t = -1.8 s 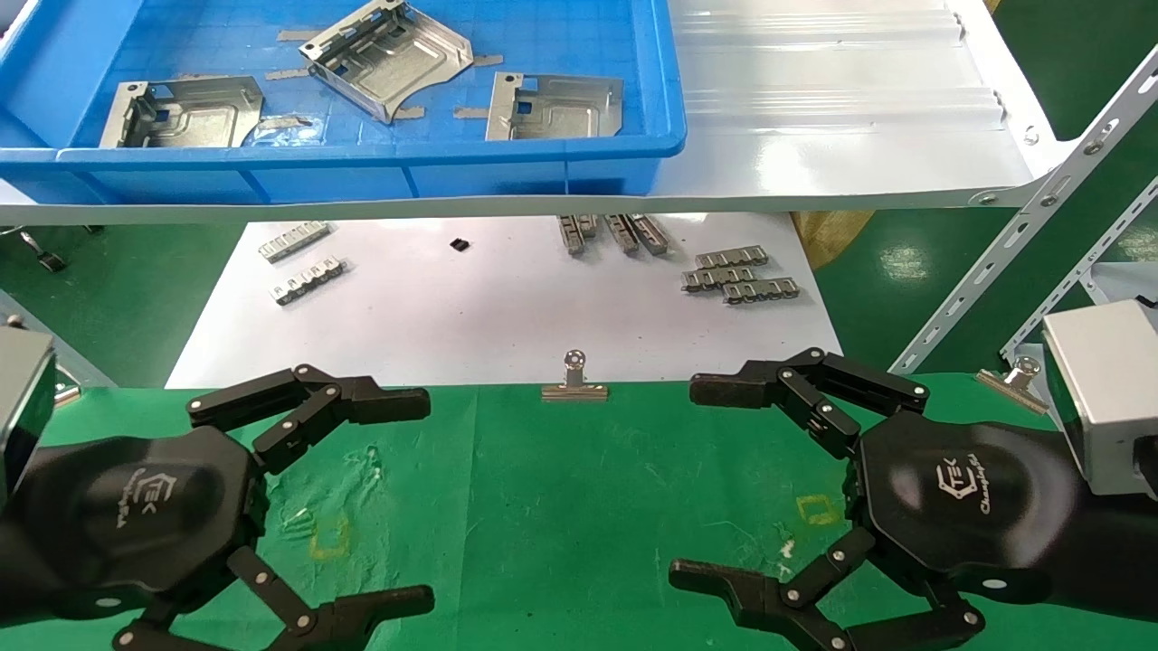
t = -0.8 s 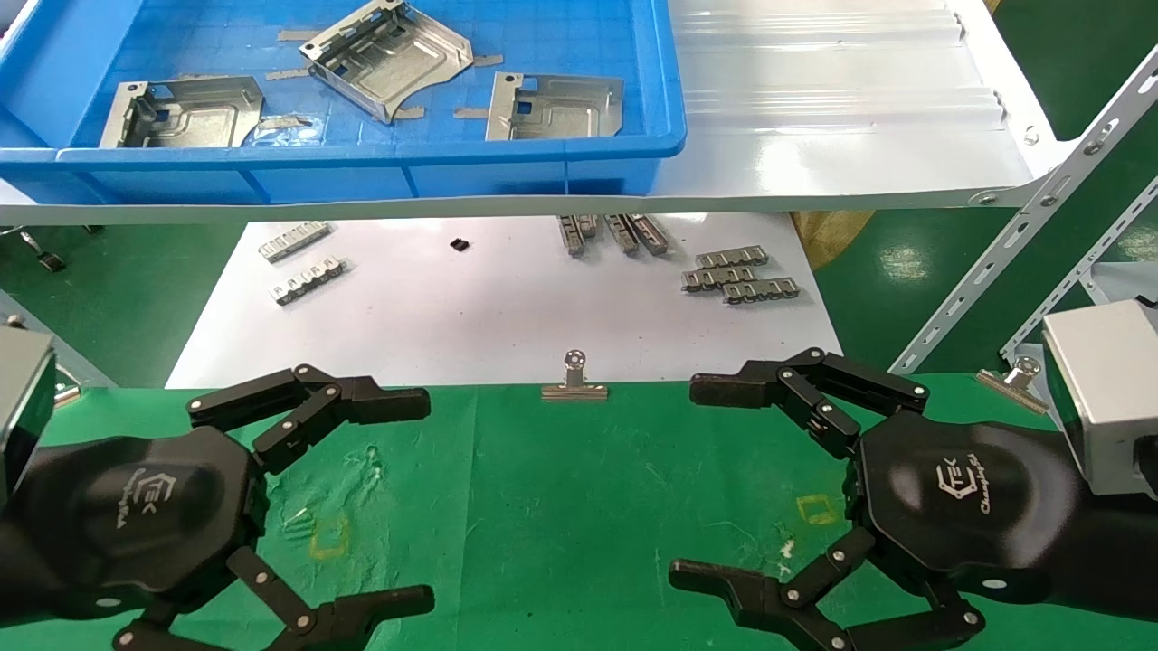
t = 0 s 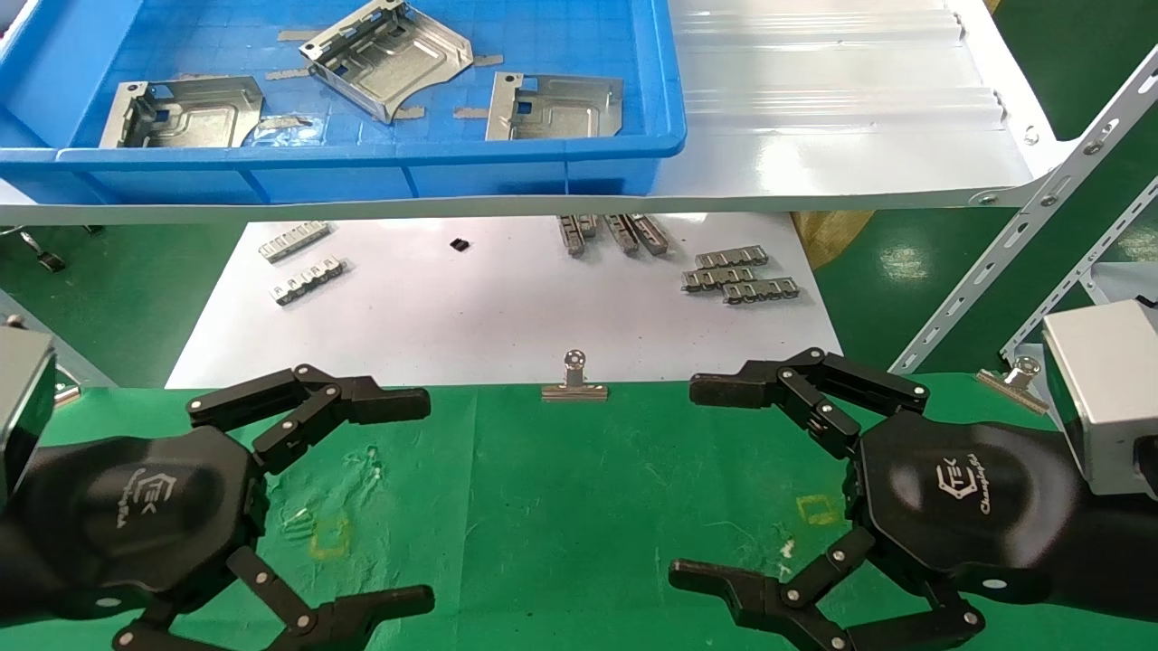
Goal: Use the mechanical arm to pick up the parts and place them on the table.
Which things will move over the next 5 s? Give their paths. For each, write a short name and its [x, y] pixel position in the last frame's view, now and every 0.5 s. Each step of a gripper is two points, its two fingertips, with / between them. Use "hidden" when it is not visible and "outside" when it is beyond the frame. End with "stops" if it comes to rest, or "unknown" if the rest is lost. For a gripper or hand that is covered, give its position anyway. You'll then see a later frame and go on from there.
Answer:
robot's left gripper: [409, 591]/[408, 429] [409, 591]/[408, 429] [409, 591]/[408, 429] [409, 591]/[408, 429] [409, 591]/[408, 429] [409, 591]/[408, 428] [417, 424]/[402, 283] [422, 25]/outside [420, 35]/outside [393, 43]/[345, 6] [375, 30]/[354, 14]
robot's right gripper: [679, 577]/[690, 391] [678, 576]/[690, 391] [673, 568]/[685, 396] [657, 532]/[666, 419] [649, 491]/[653, 451] [649, 475]/[650, 466] [649, 475]/[650, 465] [649, 494]/[653, 448] [658, 536]/[668, 416] [673, 568]/[685, 396] [679, 577]/[690, 391]

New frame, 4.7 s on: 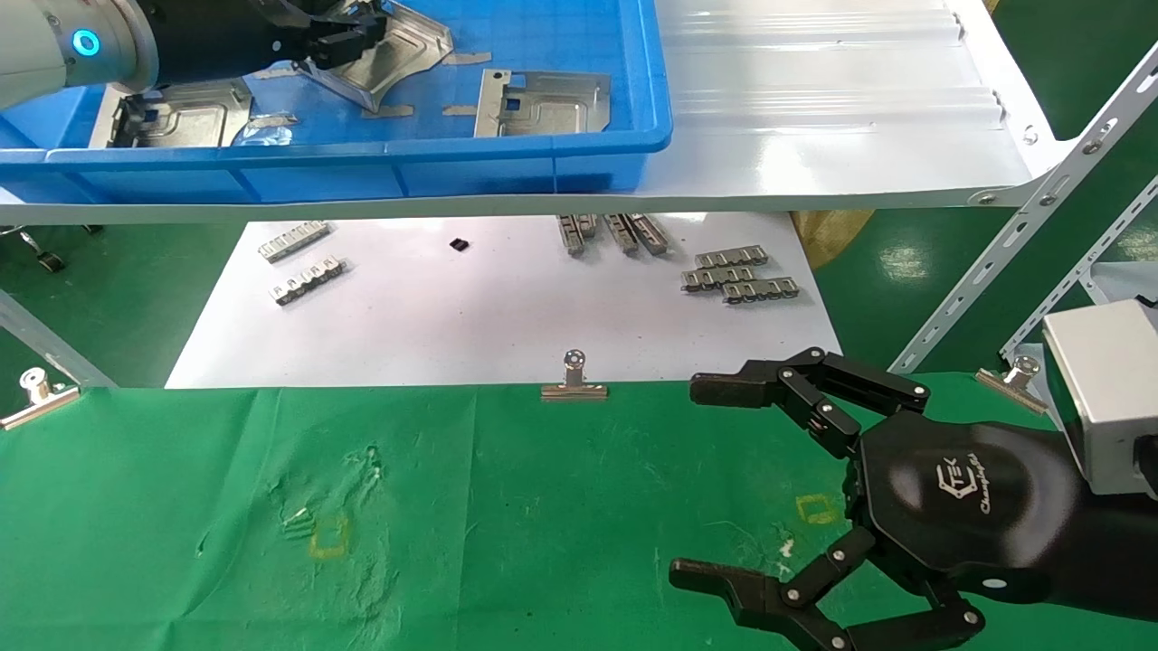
silver metal bracket: [371, 51] [397, 43] [435, 19] [458, 74] [349, 447] [322, 555] [325, 551] stops
robot's left gripper: [382, 41]/[345, 12] [378, 9]/outside outside [459, 7]/outside [394, 357]/[396, 342] [357, 513]/[361, 500] [351, 500]/[355, 483] [364, 489]/[368, 444] [374, 504]/[377, 424] [409, 512]/[406, 413] [426, 519]/[419, 407]

